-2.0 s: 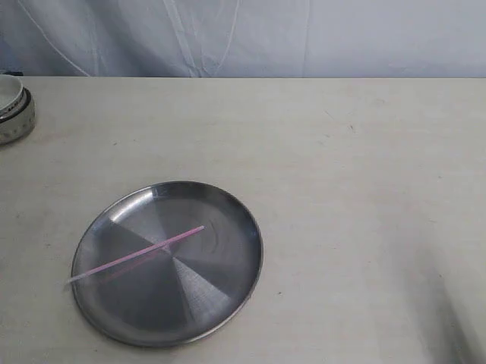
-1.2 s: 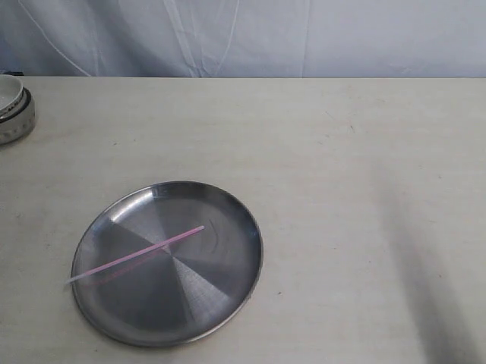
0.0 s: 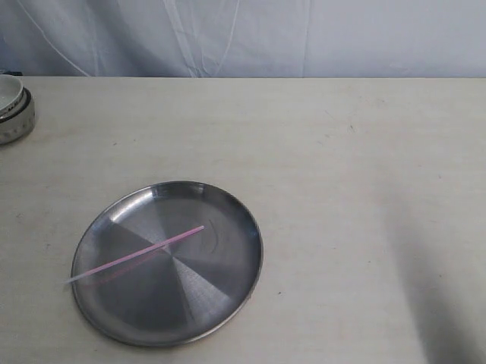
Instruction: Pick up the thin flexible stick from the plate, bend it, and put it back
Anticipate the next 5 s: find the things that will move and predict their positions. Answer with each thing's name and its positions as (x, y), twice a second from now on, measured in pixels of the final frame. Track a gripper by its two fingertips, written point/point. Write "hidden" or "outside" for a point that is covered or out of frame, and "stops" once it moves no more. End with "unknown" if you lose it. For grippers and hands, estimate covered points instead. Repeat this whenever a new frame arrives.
thin pink glow stick: (135, 255) (135, 255) (135, 255) (135, 255) (135, 255) (135, 255) (136, 259) (139, 219) (150, 226) (191, 212) (196, 212)
robot's left gripper: outside (17, 135)/(19, 135) (76, 216)/(93, 244) (94, 240)/(103, 274) (100, 254)/(109, 286) (102, 263)/(111, 294) (104, 276)/(105, 280) (109, 240)/(110, 243) (118, 250)/(119, 253) (162, 246)/(164, 248) (171, 244)/(173, 247)
robot's right gripper: outside outside outside outside outside outside outside outside (360, 150)/(360, 150) (306, 190)/(322, 139) (266, 166)/(309, 149)

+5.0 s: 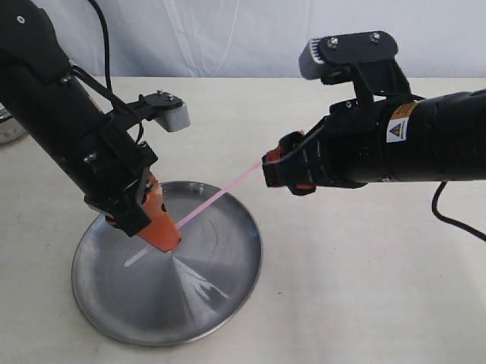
thin pink glow stick: (196, 212) (211, 186) (225, 165) (232, 163) (237, 160) (250, 167) (266, 171) (270, 167) (274, 158) (274, 156) (262, 168)
robot's left gripper: (171, 244)/(173, 247) (191, 210)/(193, 212) (212, 195)/(214, 197) (222, 189)/(224, 191) (231, 180)/(233, 182) (236, 188)/(238, 190) (251, 171)/(253, 172) (248, 160)/(251, 160) (247, 143)/(250, 142) (246, 141)/(249, 140) (239, 156)/(242, 156)
robot's right gripper: (266, 166)/(309, 149) (253, 97)/(289, 132) (254, 89)/(286, 125) (268, 109)/(270, 111) (265, 97)/(267, 98) (276, 150)/(278, 150) (291, 172)/(294, 171) (293, 166)/(296, 165) (292, 160)/(294, 159) (288, 157)/(290, 156) (272, 179)/(274, 177)

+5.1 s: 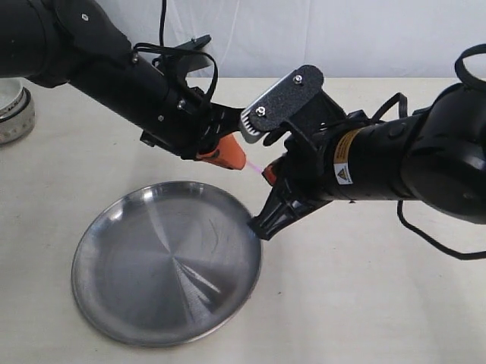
thin pink glow stick: (259, 171) (254, 172) (249, 169) (249, 187) (249, 206) (233, 222) (207, 236) (180, 250) stops
robot's left gripper: (235, 160)/(238, 159) (231, 162)/(235, 162) (226, 160)/(230, 159) (213, 134)/(213, 134) (170, 129)/(170, 129) (83, 138)/(84, 138) (13, 166)/(13, 166) outside outside outside outside
robot's right gripper: (270, 181)/(271, 179) (263, 184)/(265, 182) (252, 177)/(254, 175) (246, 177)/(248, 176) (252, 186)/(254, 186) (235, 194)/(238, 194) (199, 224)/(228, 223) (210, 192)/(225, 188) (337, 114)/(338, 114) (360, 99)/(360, 99) (465, 39)/(466, 39)

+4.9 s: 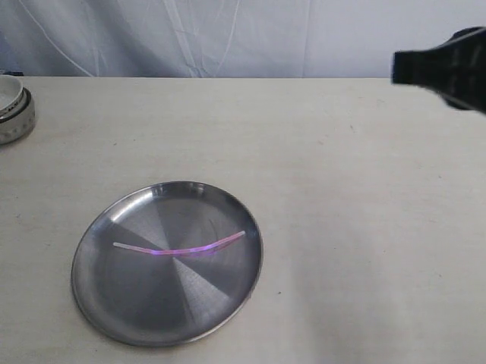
robot's right gripper: (414, 65)/(415, 65) outside outside outside outside outside stops

